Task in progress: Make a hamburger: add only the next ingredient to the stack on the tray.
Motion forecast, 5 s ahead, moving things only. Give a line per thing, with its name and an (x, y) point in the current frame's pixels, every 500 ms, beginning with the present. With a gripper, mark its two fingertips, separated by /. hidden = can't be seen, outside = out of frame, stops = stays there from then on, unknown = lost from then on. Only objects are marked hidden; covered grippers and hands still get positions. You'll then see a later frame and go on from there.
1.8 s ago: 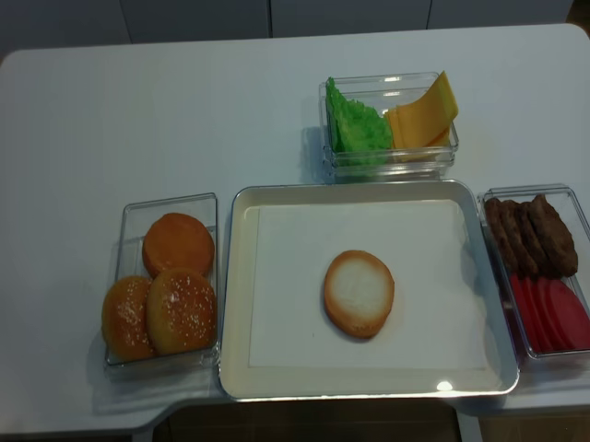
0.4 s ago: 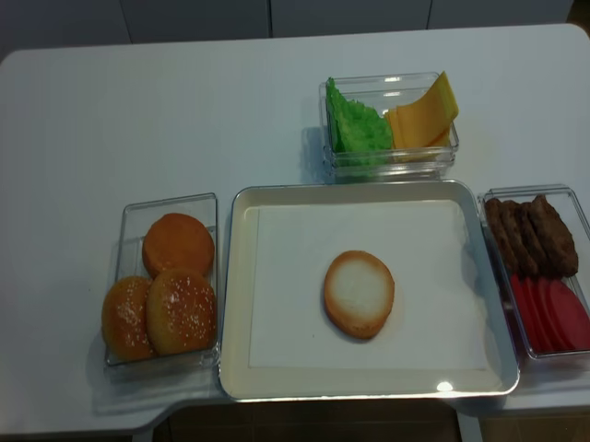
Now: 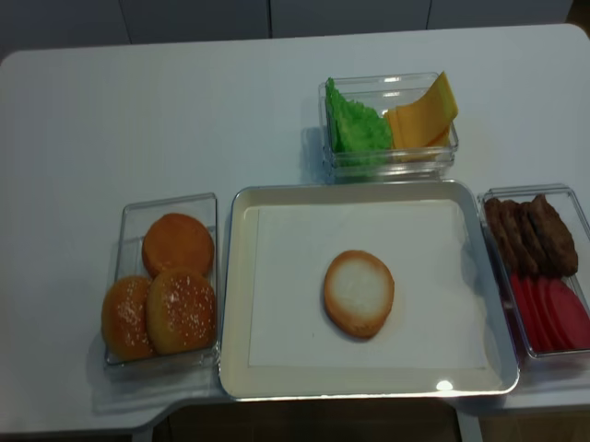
green lettuce leaf: (342, 118) (342, 118) (342, 118) (342, 118) (342, 118) (342, 118) (342, 118) (342, 118) (343, 117) (343, 114) (341, 95)
green lettuce leaf: (337, 117) (337, 117) (337, 117) (337, 117) (337, 117) (337, 117) (337, 117) (338, 117) (338, 116) (339, 113) (338, 95)
black robot gripper: outside outside (524, 116)/(537, 109) (481, 84)/(497, 77) (423, 65)/(441, 59) (362, 69)/(381, 65) (333, 88)/(354, 83) (322, 107)/(342, 101) (329, 105)/(341, 100) (336, 99)/(341, 95) (338, 76)/(343, 72)

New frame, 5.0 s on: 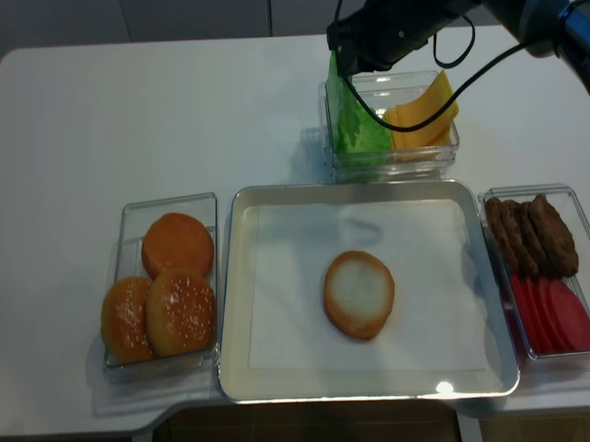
green lettuce leaf: (342, 94) (336, 102) (360, 83) (385, 65) (378, 93) (350, 112) (344, 115) (343, 116) (343, 117) (343, 116) (345, 111)
green lettuce leaf: (338, 94) (331, 101) (356, 83) (380, 64) (373, 92) (345, 112) (339, 115) (339, 116) (338, 117) (339, 116) (341, 111)
black robot gripper: (338, 75)/(343, 71) (335, 89)/(339, 85) (357, 63)/(362, 59) (379, 37)/(385, 34) (374, 69)/(381, 65) (345, 94)/(350, 90) (336, 99)/(343, 95) (335, 100)/(342, 95) (335, 102)/(342, 97) (338, 103)/(343, 98) (340, 96)/(345, 92)

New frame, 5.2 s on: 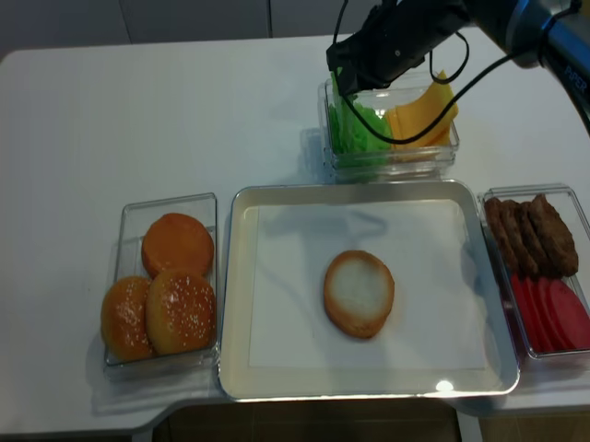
green lettuce leaf: (346, 110) (342, 118) (347, 115) (345, 114) (343, 114) (343, 113) (346, 107) (353, 72) (377, 91) (384, 145) (388, 203)
black robot gripper: (340, 94)/(346, 90) (338, 105)/(344, 100) (345, 103)/(351, 99) (337, 100)/(353, 97) (337, 102)/(349, 97) (339, 103)/(345, 99) (341, 96)/(348, 92) (351, 55)/(357, 52) (378, 68)/(385, 63) (382, 122)/(388, 118) (380, 183)/(387, 178)

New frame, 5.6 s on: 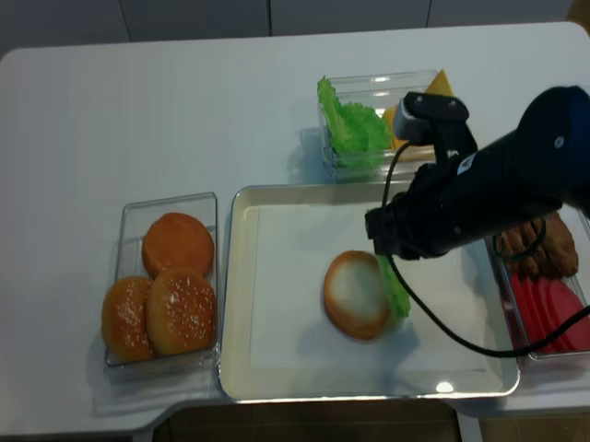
green lettuce leaf: (392, 274) (385, 280) (368, 284) stops
black robot gripper: (379, 255)/(384, 250) (366, 262)/(372, 257) (340, 268)/(363, 261) (392, 261)/(414, 261) (454, 253)/(476, 254) (532, 244)/(556, 248) outside outside outside outside outside

